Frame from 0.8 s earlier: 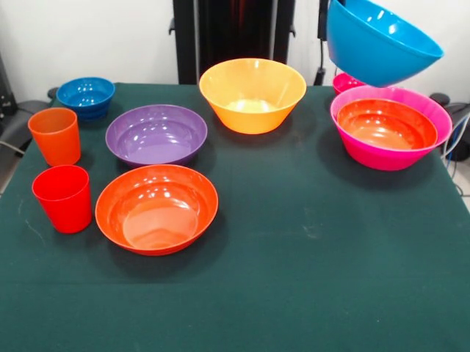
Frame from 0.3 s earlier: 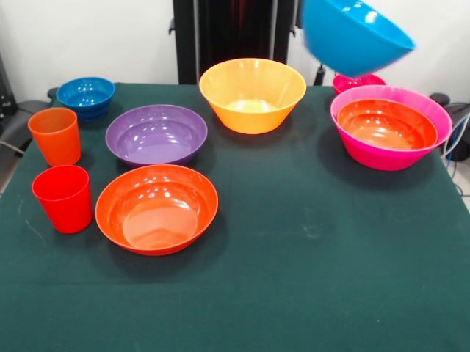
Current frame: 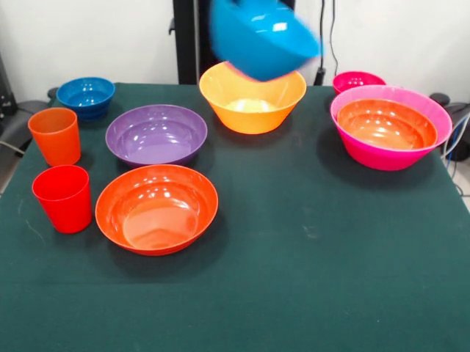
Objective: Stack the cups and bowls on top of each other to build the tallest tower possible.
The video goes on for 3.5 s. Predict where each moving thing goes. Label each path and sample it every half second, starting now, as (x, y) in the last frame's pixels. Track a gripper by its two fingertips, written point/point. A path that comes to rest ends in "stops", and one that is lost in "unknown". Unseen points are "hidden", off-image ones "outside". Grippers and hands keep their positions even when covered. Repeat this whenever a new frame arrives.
light blue bowl: (263, 37) (183, 35) (220, 40) (267, 43) (305, 46) (331, 49) (341, 50) (344, 51)
gripper: (235, 29)/(235, 29) (155, 28)/(155, 28) (191, 38)/(191, 38) (233, 42)/(233, 42) (279, 45)/(279, 45) (305, 48)/(305, 48) (312, 50)/(312, 50) (322, 49)/(322, 49)

